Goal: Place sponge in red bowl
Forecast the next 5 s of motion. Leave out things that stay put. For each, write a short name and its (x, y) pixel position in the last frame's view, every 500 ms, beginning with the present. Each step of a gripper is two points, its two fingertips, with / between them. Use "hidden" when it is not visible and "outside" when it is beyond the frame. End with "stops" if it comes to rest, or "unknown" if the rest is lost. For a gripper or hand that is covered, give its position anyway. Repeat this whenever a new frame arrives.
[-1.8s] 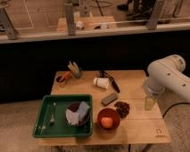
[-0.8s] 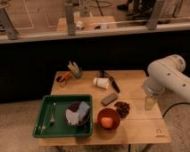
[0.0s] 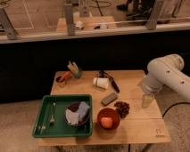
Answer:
purple bowl: (77, 114) (77, 114) (77, 114) (77, 114) (77, 114) (77, 114) (77, 114) (77, 114) (77, 114) (77, 111) (78, 107)
light grey cloth: (72, 117) (72, 117) (72, 117) (72, 117) (72, 117) (72, 117) (72, 117) (72, 117) (72, 117) (72, 110) (72, 101)
robot's right gripper: (144, 108)/(137, 87) (123, 101)/(115, 82) (122, 100)/(113, 81) (116, 99)/(105, 81) (103, 100)/(90, 83) (102, 101)/(88, 86) (98, 105)/(80, 95) (96, 108)/(78, 99) (95, 110)/(77, 101) (92, 110)/(81, 105) (92, 106)/(88, 104)

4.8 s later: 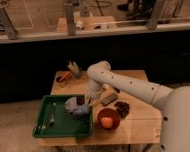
blue sponge: (81, 110) (83, 108) (84, 109) (84, 109) (84, 109) (84, 109) (83, 110) (83, 108) (90, 101) (101, 101) (103, 104)
light grey cloth: (72, 104) (73, 98) stops
robot's right gripper: (91, 108)/(86, 105) (93, 104)/(88, 101) (94, 101)/(88, 98) (100, 106)/(85, 98) (99, 110)/(80, 102) (97, 111)/(79, 106) (91, 111)/(83, 109) (88, 109)/(86, 108) (96, 102)/(95, 102) (108, 102)/(106, 101) (111, 104)/(110, 103)

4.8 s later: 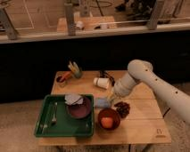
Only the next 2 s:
blue sponge: (102, 103) (104, 105) (106, 107) (106, 109) (106, 109)
robot's right gripper: (110, 103)/(109, 102) (111, 104)/(110, 103) (114, 105)/(113, 104) (114, 108)/(112, 108) (120, 109)/(107, 107)

